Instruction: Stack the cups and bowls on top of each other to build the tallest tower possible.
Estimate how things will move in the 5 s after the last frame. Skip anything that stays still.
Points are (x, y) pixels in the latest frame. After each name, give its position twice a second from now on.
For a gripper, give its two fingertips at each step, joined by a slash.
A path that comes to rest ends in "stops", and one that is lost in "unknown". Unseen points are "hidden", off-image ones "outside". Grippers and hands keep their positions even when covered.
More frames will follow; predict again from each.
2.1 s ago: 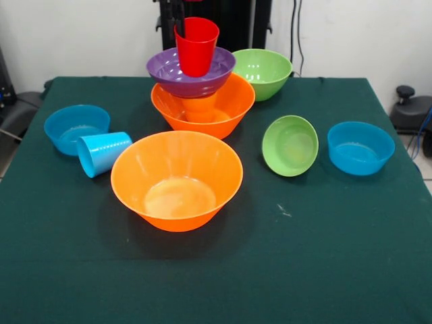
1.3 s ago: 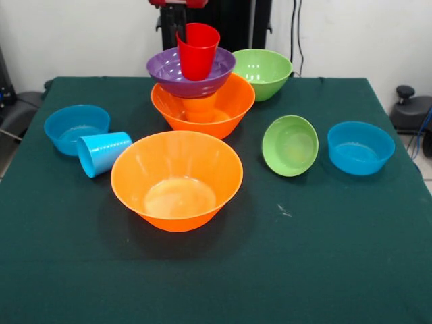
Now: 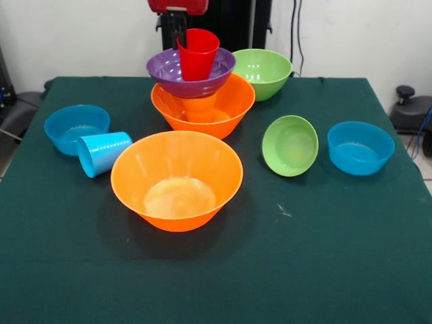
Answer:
red cup: (198, 55) (196, 55) (194, 54) (189, 56) (182, 59) stops
gripper: (183, 50)/(183, 50) (181, 50)/(181, 50) (179, 49)/(179, 49) (176, 48)/(176, 48) (187, 49)/(166, 47) (187, 50)/(166, 48) (187, 50)/(166, 48) (184, 47)/(164, 45) (179, 29)/(157, 26) (183, 8)/(162, 5) (227, 8)/(203, 6)

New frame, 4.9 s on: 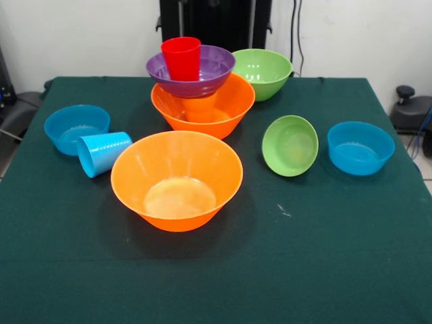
gripper: (215, 7)/(192, 5) (277, 17)/(252, 17) (318, 43)/(293, 44) (334, 72)/(309, 72) (328, 83)/(303, 82) (318, 81)/(293, 79) (318, 78)/(294, 75) (326, 82)/(302, 79) (326, 93)/(303, 88) (313, 105)/(291, 100) (310, 110)/(288, 104)

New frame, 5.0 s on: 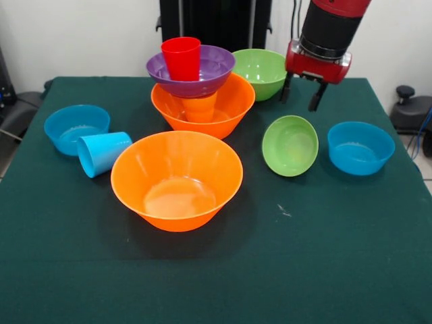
gripper: (310, 110)/(288, 104) (318, 113)/(297, 107) (322, 117)/(300, 110) (328, 118)/(305, 112) (334, 120)/(312, 114) (326, 116)/(304, 109) (320, 113)/(299, 107) (318, 116)/(297, 110) (324, 123)/(303, 117) (329, 122)/(309, 116) (332, 122)/(312, 116)

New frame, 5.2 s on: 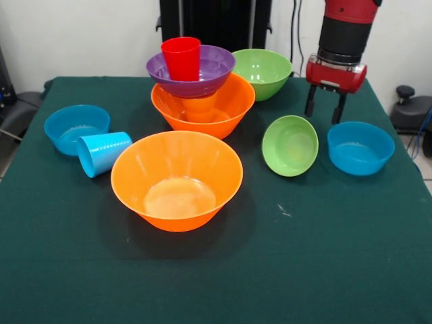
blue bowl: (360, 148) (358, 150) (351, 151) stops
gripper: (333, 122)/(313, 116) (335, 123)/(316, 116) (340, 122)/(321, 116) (341, 123)/(322, 117) (342, 114)/(321, 108) (354, 105)/(332, 100) (363, 103)/(341, 98) (352, 103)/(332, 96) (338, 108)/(318, 101) (326, 119)/(309, 111) (319, 126)/(302, 117)

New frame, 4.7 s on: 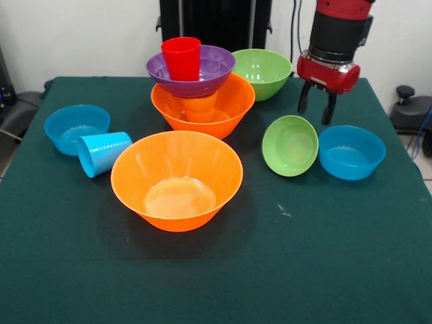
blue bowl: (351, 153) (351, 153) (351, 153) (351, 153) (347, 140) (342, 133) (347, 134) (359, 139) (362, 144) stops
small green bowl: (290, 146) (290, 146) (290, 146) (290, 146) (289, 145) (285, 140) stops
gripper: (323, 123)/(305, 114) (319, 127)/(302, 118) (326, 127)/(310, 118) (332, 125)/(316, 116) (318, 130)/(303, 121) (306, 142)/(292, 132) (317, 146)/(302, 136) (328, 140)/(312, 130) (340, 127)/(323, 118) (341, 127)/(324, 118) (324, 135)/(308, 124)

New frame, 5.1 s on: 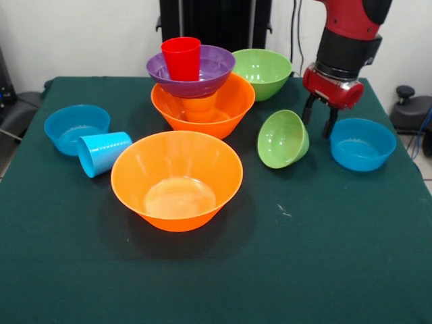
blue bowl: (362, 144) (365, 144) (371, 145) stops
gripper: (323, 135)/(308, 125) (325, 135)/(309, 125) (334, 131)/(318, 121) (340, 127)/(323, 118) (339, 128)/(323, 118) (338, 141)/(323, 131) (346, 145)/(331, 134) (369, 130)/(351, 121) (375, 124)/(356, 116) (373, 124)/(354, 116) (367, 126)/(348, 118)

